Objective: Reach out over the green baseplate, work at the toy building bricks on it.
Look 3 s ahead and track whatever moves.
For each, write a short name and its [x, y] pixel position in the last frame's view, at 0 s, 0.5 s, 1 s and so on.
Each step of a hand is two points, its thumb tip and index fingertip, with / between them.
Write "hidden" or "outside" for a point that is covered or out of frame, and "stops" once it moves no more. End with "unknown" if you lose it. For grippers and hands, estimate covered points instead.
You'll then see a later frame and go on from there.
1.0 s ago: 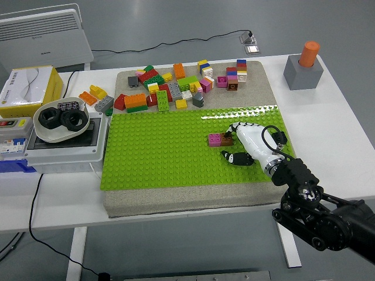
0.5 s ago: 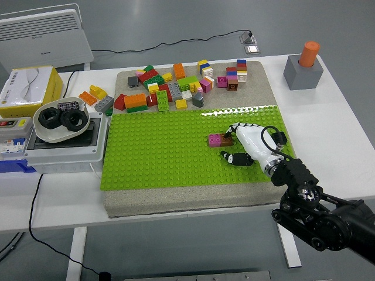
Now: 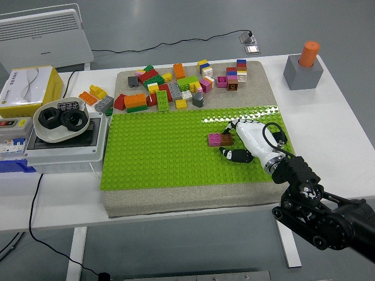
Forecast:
five-fingered robot hand: [220, 149]/[223, 133] [229, 151]/[234, 136] [233, 151]/[238, 137] [235, 150]/[240, 137] [240, 143]/[245, 123] [239, 141]/[246, 124] [234, 143]/[240, 122]

